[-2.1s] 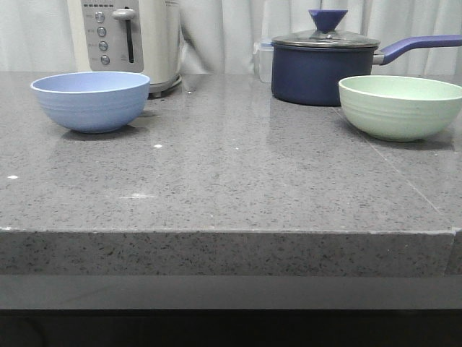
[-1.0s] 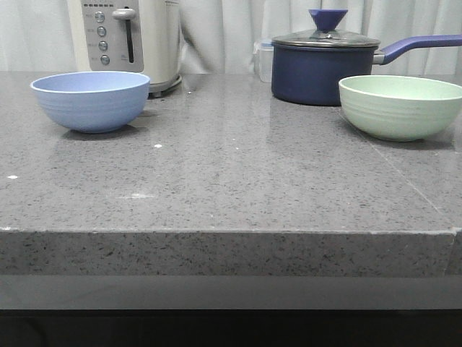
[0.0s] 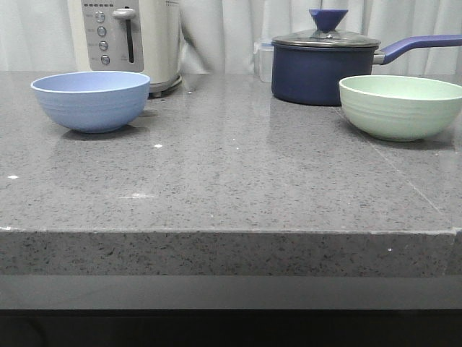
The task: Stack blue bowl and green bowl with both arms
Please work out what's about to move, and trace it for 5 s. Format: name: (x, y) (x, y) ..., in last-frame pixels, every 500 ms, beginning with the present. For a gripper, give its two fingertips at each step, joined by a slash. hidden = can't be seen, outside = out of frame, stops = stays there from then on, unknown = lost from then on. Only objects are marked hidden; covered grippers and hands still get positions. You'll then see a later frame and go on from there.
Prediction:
green bowl: (402, 108) (402, 108) (402, 108) (402, 108) (402, 108) (399, 105) (402, 94) (345, 90) (281, 103) (243, 111) (243, 111)
right gripper: outside outside outside outside (431, 87)/(461, 88) (428, 98)/(449, 99) (435, 93)/(452, 94) (378, 85)/(394, 86) (314, 95)/(329, 94) (286, 86)/(309, 82) (345, 40)/(361, 36)

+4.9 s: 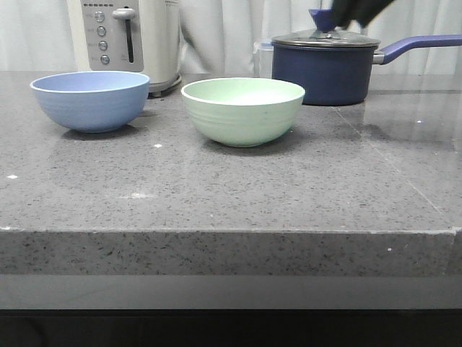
blue bowl: (91, 101) (91, 101) (91, 101) (91, 101) (91, 101) (91, 101) (91, 101) (92, 100) (138, 46) (216, 30) (250, 72)
left gripper: outside outside outside outside outside outside (32, 101)/(72, 92) (40, 99)/(65, 93) outside (162, 21)/(182, 15) (197, 71)/(214, 66)
right gripper: (339, 28)/(362, 26) (368, 90)/(357, 79) (329, 119)/(318, 109) stops

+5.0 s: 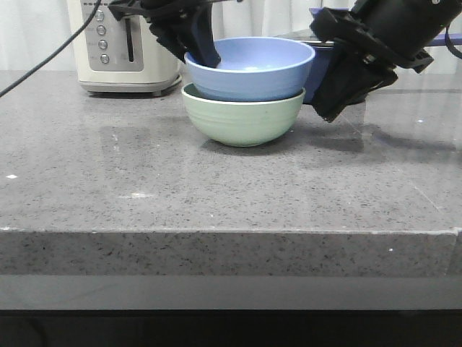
blue bowl: (250, 72) (247, 77) (245, 80) (244, 83) stops
right gripper: (329, 121)/(318, 111) (329, 121)/(318, 111) (329, 121)/(318, 111) (329, 121)/(318, 111) (329, 121)/(318, 111) (380, 104)/(364, 93) outside outside outside outside outside

